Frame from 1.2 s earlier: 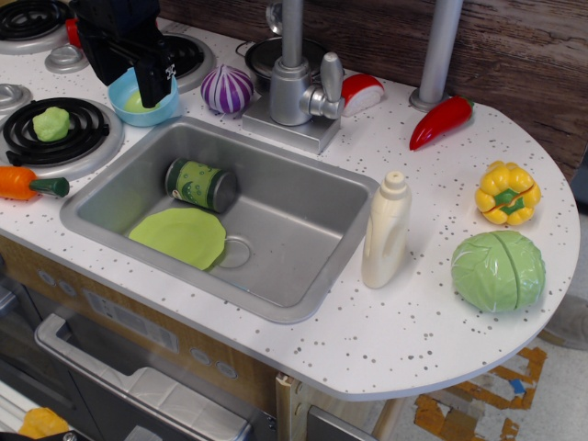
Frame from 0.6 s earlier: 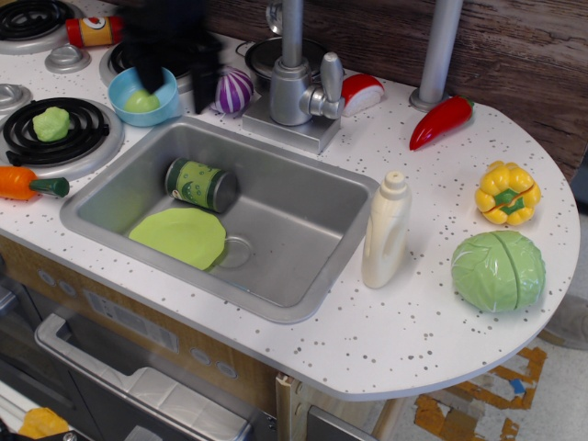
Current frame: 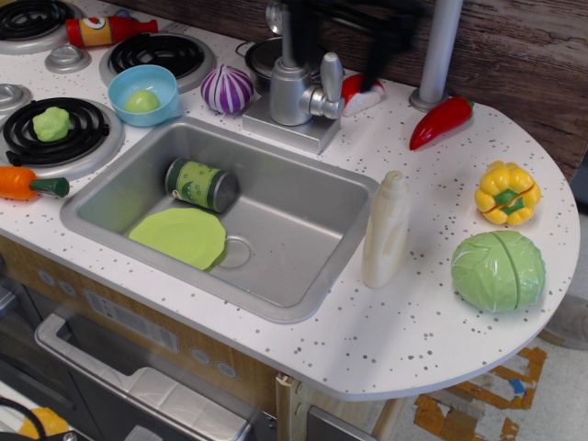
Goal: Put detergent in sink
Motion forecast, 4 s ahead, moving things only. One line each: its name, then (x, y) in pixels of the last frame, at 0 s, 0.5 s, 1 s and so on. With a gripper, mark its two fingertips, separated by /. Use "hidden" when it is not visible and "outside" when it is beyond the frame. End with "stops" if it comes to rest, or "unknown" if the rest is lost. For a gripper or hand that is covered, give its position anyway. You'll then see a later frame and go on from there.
cream detergent bottle: (387, 232) (387, 232) (387, 232) (381, 230) (355, 219) (300, 193) (244, 168) (248, 199) (250, 217)
black robot gripper: (300, 65)/(367, 91) (373, 109)/(447, 133) (371, 169)/(445, 188) (350, 193)/(419, 209) (317, 197)/(378, 211) (265, 170)/(314, 185) (214, 143)/(251, 159) (221, 174)/(252, 191) (225, 192)/(253, 210)

